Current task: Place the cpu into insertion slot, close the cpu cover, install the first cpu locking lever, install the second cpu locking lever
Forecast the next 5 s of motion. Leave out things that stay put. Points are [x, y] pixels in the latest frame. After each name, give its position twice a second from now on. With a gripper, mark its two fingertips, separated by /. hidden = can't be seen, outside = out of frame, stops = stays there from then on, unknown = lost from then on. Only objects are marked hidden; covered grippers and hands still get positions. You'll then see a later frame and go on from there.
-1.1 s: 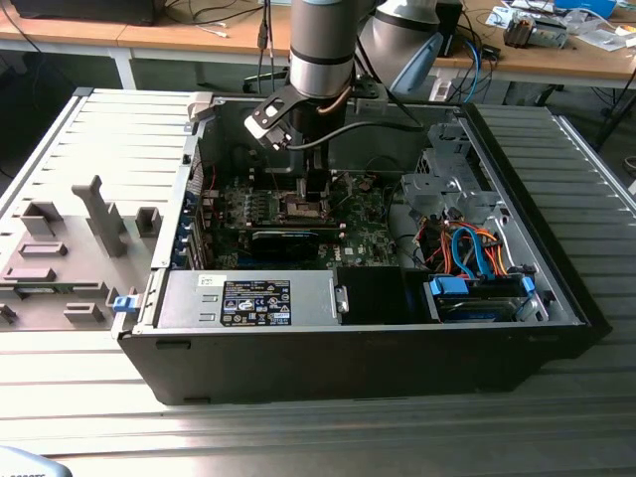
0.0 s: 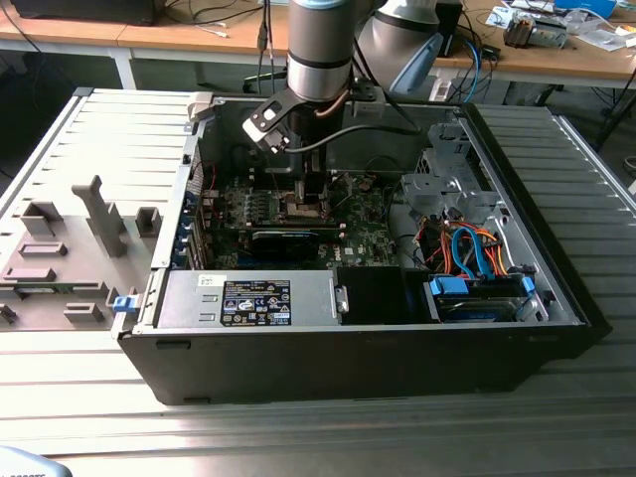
square CPU chip: [311, 193] [311, 193] [311, 194] [310, 195] [309, 196] [308, 197] [307, 199] [306, 201] stops
gripper: [311, 205]/[310, 185] [311, 206]/[309, 186] [311, 206]/[309, 187] [311, 207]/[309, 187] [310, 208]/[308, 189] [307, 210]/[305, 190] [306, 213]/[304, 193] stops

